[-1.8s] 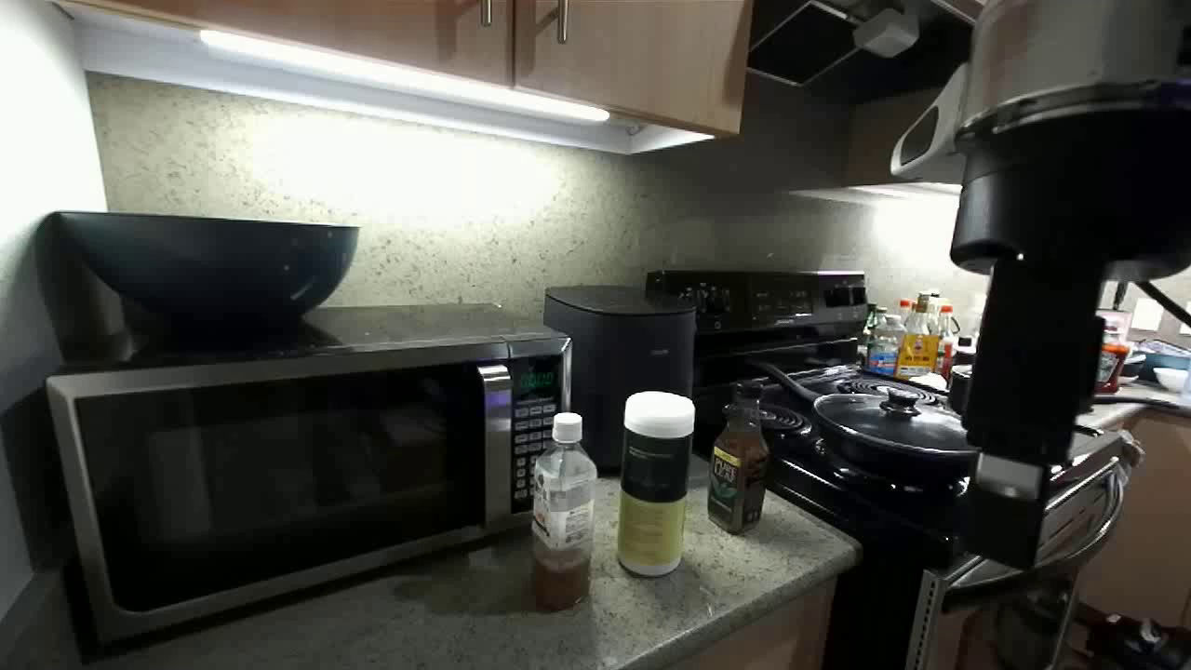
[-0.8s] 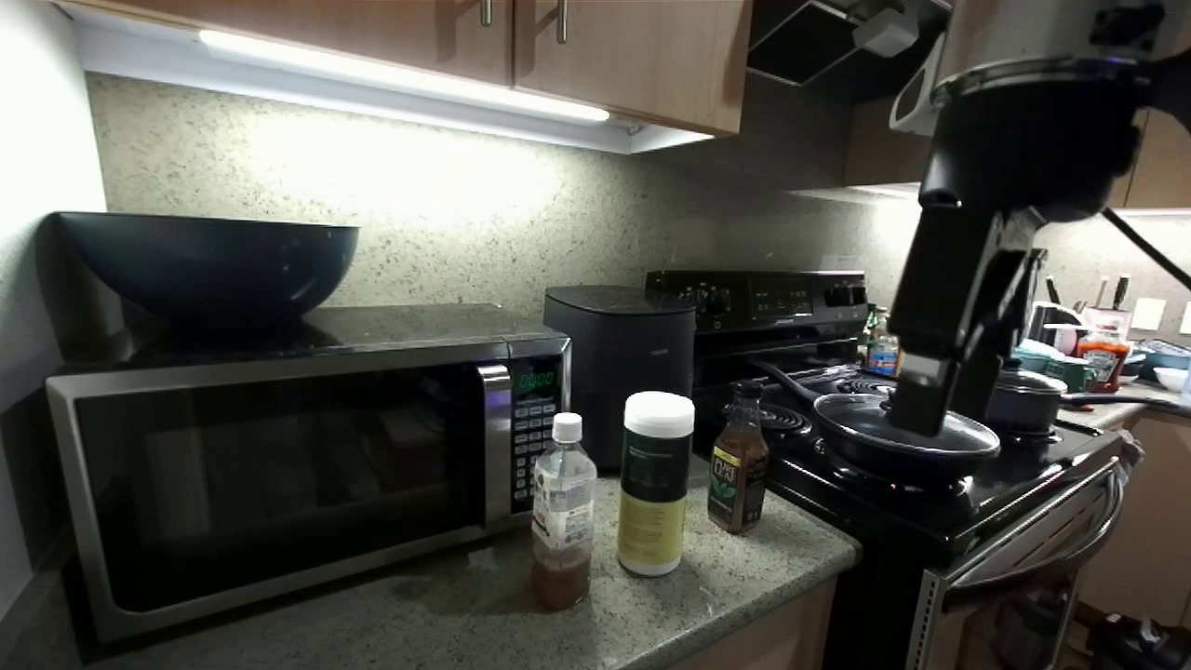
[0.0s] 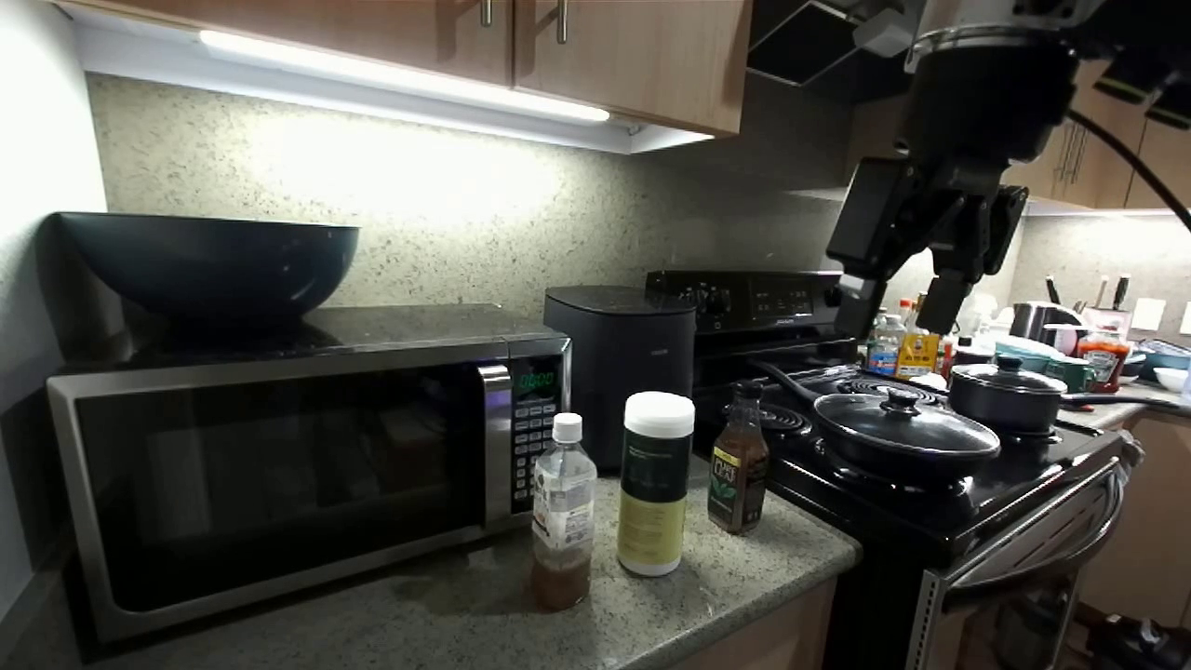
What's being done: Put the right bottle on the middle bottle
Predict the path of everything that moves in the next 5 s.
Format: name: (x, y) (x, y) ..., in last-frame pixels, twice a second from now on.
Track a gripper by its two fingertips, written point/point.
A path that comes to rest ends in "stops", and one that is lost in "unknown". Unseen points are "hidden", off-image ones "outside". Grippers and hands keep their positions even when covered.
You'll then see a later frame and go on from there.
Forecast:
gripper: (929, 333)/(852, 337) (897, 345)/(822, 347) (885, 353)/(812, 355) (870, 362)/(799, 360) (828, 370)/(765, 364) (814, 375)/(752, 366) (815, 381)/(756, 372) (795, 380)/(739, 372) (803, 391)/(752, 388) (799, 392)/(749, 389) (785, 395)/(736, 393)

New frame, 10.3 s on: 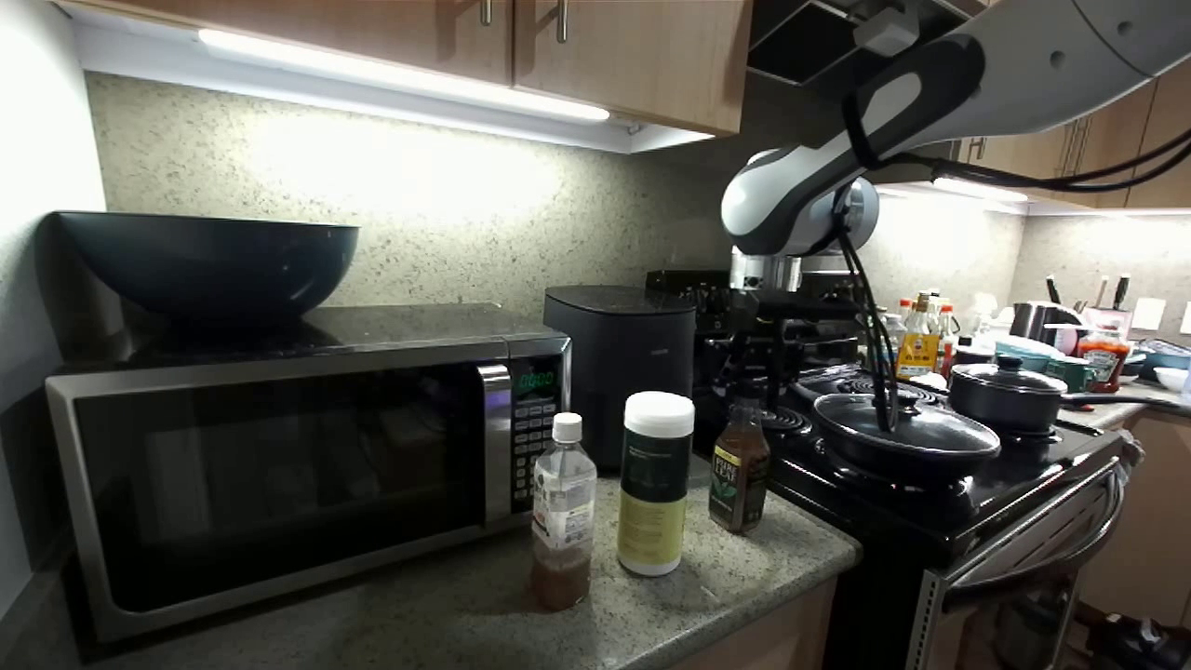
Pure Leaf iced tea bottle: (741, 465) (742, 464) (737, 450) (726, 401) (731, 398) (737, 346) (705, 318) (683, 317) (669, 321) (658, 320) (661, 326)
gripper: (770, 411)/(725, 412) (760, 415)/(735, 416) (756, 401)/(731, 401) (750, 354)/(724, 353) (753, 357)/(727, 357) (757, 291)/(731, 294) (730, 253)/(703, 255) (703, 253)/(675, 256) (689, 254)/(660, 255) (687, 255)/(658, 253) (689, 266)/(660, 263)

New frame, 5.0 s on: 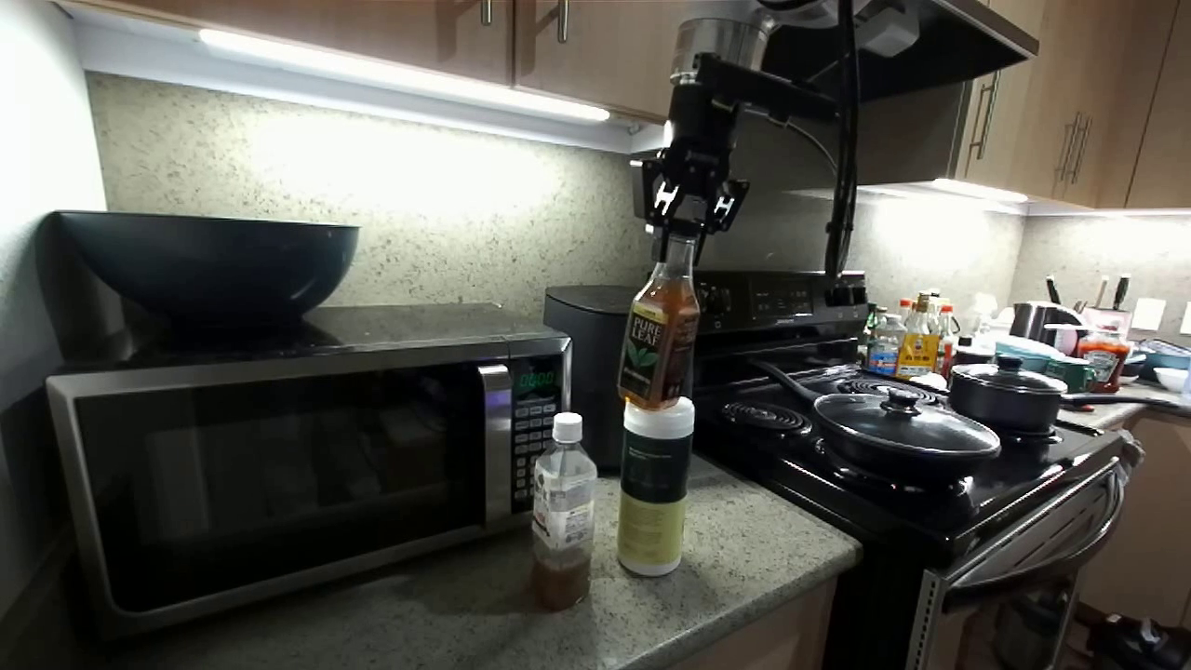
Pure Leaf iced tea bottle: (661, 326) (678, 326) (674, 326) (658, 323) (656, 321) (646, 318) (637, 310) (649, 303) (652, 301) (652, 307) (650, 322)
gripper: (689, 266)/(660, 263) (702, 264)/(672, 265) (686, 262)/(657, 264) (676, 260)/(646, 263) (684, 261)/(656, 265) (658, 260)/(630, 261) (660, 259)/(632, 259) (668, 234)/(639, 234) (675, 225)/(644, 225) (672, 255)/(640, 254) (674, 262)/(642, 261)

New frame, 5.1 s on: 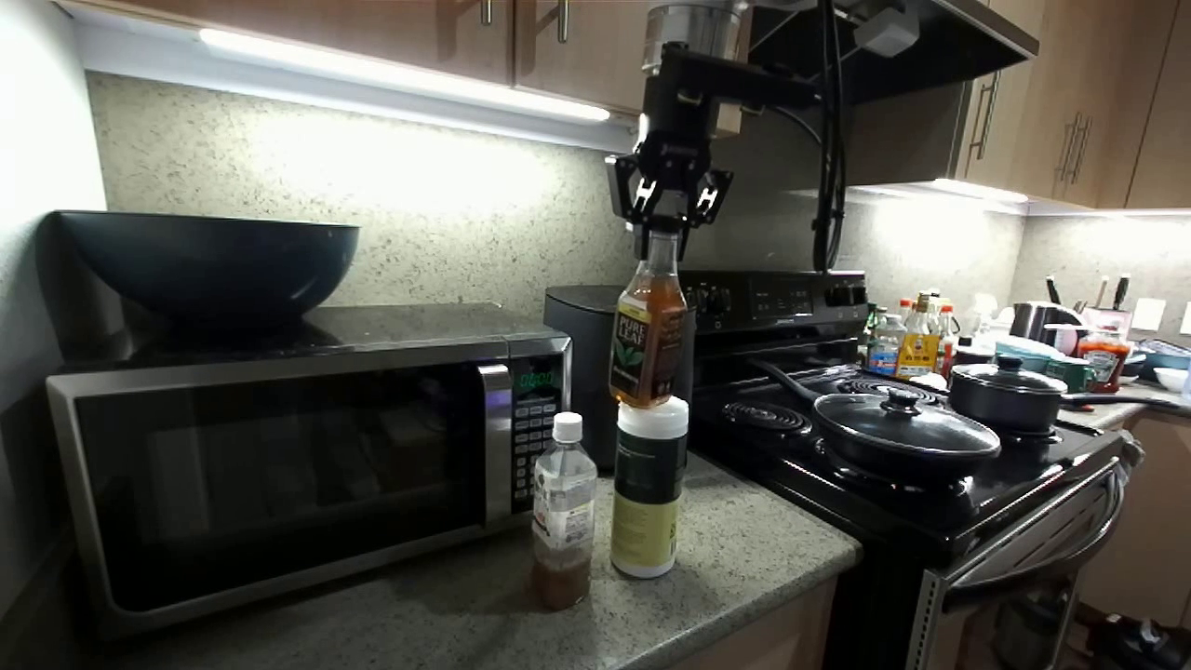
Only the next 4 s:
Pure Leaf iced tea bottle: (649, 324) (663, 327) (670, 329) (674, 327) (674, 322) stops
gripper: (674, 261)/(642, 260) (685, 263)/(653, 263) (692, 264)/(660, 265) (696, 264)/(664, 264) (695, 258)/(664, 258) (688, 256)/(656, 256) (685, 262)/(650, 262) (698, 234)/(631, 233) (693, 195)/(623, 193)

